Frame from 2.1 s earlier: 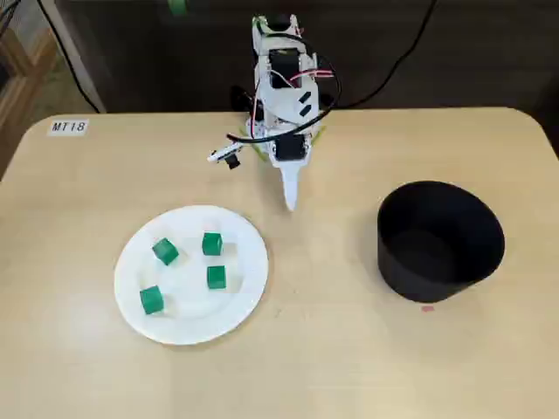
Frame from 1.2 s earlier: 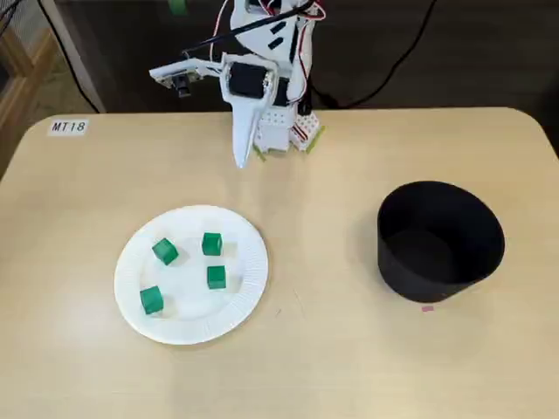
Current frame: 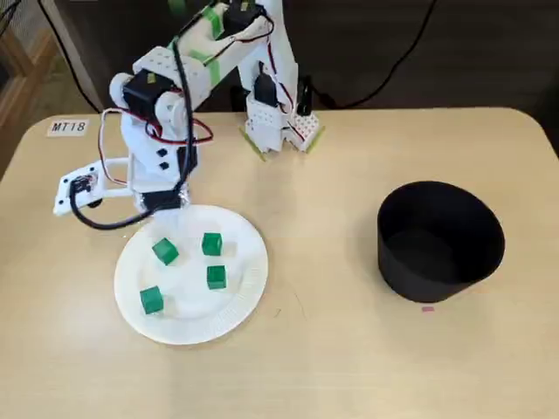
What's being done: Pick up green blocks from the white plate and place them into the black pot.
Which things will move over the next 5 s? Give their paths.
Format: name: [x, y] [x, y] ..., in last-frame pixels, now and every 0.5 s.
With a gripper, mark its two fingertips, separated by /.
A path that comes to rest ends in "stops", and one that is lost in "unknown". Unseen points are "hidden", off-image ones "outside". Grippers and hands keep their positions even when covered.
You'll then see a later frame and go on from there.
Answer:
green block: [152, 299] [152, 299] [152, 299] [152, 299] [151, 299] [148, 300] [177, 299] [372, 235] [484, 173] [450, 228] [447, 272]
white robot gripper: [169, 232]/[176, 220] [164, 268]/[170, 244] [160, 304]/[165, 268] [157, 313]/[162, 276] [153, 319]/[159, 283] [145, 314]/[153, 290] [174, 313]/[180, 290] [376, 246]/[365, 229] [498, 182]/[471, 172] [476, 209]/[444, 193] [389, 218]/[366, 204]

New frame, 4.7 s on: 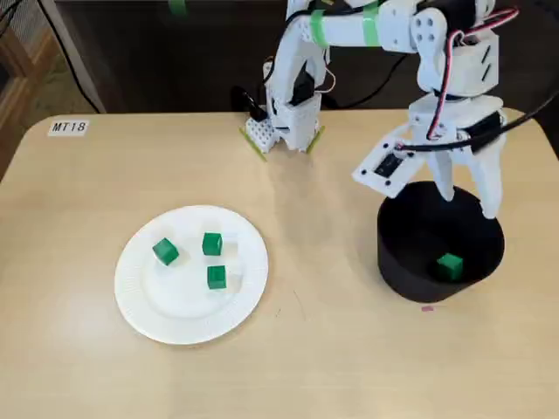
green block: [450, 267] [445, 275] [442, 279] stops
green block: [165, 251] [165, 251] [165, 251] [165, 251] [164, 252] [151, 253] [304, 218] [420, 212] [431, 242] [413, 272] [414, 271]
white robot gripper: [490, 217]/[448, 200] [322, 218]/[312, 206] [201, 225]/[216, 213] [159, 248]/[192, 227] [149, 268]/[179, 244] [141, 269]/[164, 248] [310, 228]/[307, 210] [444, 205]/[420, 196] [449, 211]/[426, 210] [339, 210]/[335, 205] [241, 214]/[247, 209]

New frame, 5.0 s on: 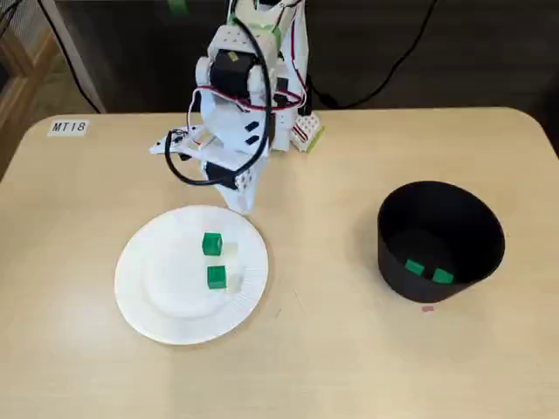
green block: [442, 279] [442, 279] [442, 279] [442, 279] [442, 279] [442, 279] [442, 279] [439, 277] [436, 275] [434, 272] [432, 271]
green block: [211, 244] [211, 244] [211, 244] [211, 244] [211, 244] [156, 275] [425, 209] [438, 242] [445, 265] [428, 253] [415, 243]
white robot gripper: [241, 214]/[247, 209] [196, 230]/[231, 221] [194, 240]/[229, 230] [193, 249]/[227, 240] [199, 254]/[225, 244] [143, 290]/[172, 268] [445, 214]/[416, 202] [475, 209]/[432, 207] [471, 210]/[424, 213] [334, 234]/[314, 224] [224, 257]/[226, 235]

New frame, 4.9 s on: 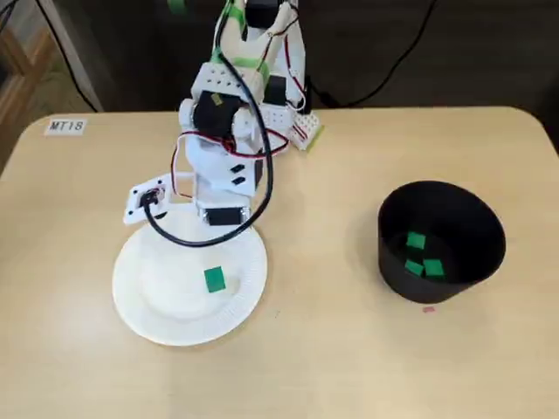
green block: [216, 278] [216, 278] [216, 278] [211, 278] [260, 258] [379, 216] [456, 188] [462, 194] [454, 247] [452, 267] [452, 269]
white robot gripper: [224, 253]/[227, 232] [221, 271]/[223, 246] [218, 288]/[220, 261] [211, 291]/[214, 268] [262, 267]/[257, 248] [390, 222]/[369, 210] [472, 194]/[443, 185] [478, 201]/[449, 191] [508, 214]/[451, 204] [390, 168]/[372, 159] [311, 169]/[308, 162]

